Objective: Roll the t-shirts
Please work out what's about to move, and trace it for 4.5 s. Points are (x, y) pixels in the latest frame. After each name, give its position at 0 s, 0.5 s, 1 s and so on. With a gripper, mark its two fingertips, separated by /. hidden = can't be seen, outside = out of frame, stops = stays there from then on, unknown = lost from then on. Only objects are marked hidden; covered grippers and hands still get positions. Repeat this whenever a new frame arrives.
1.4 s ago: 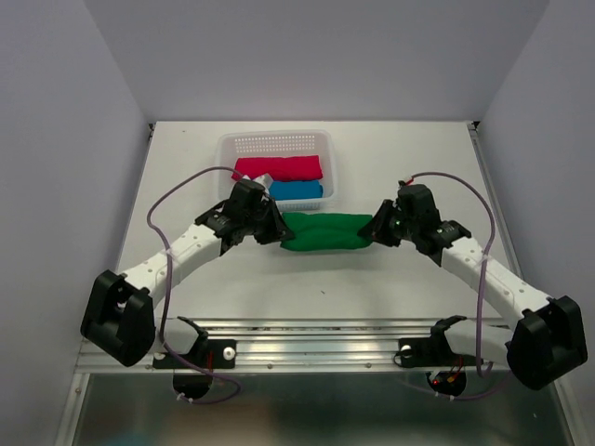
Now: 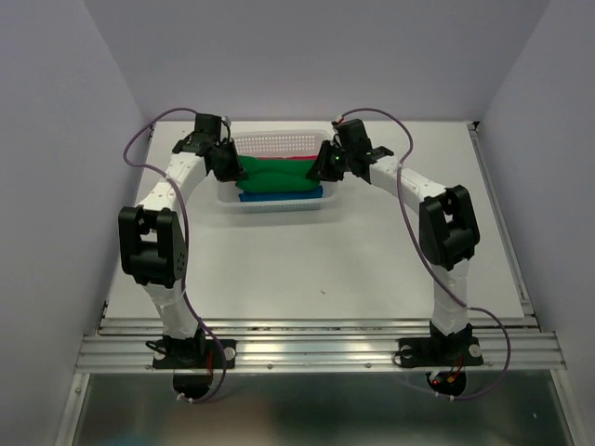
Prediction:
robot's left gripper: (244, 177)/(245, 177) (244, 190)/(245, 189) (244, 191)/(244, 191) (231, 197)/(247, 192) (227, 175)/(244, 171) (247, 166)/(247, 166) (252, 182)/(252, 182) (238, 147)/(238, 147) (220, 180)/(230, 178) (217, 202)/(228, 201)
robot's right gripper: (309, 176)/(312, 176) (311, 182)/(314, 183) (311, 184)/(314, 185) (311, 184)/(319, 186) (308, 167)/(330, 171) (304, 160)/(304, 160) (310, 178)/(310, 178) (313, 133)/(342, 137) (373, 178)/(406, 185) (414, 220)/(448, 231)

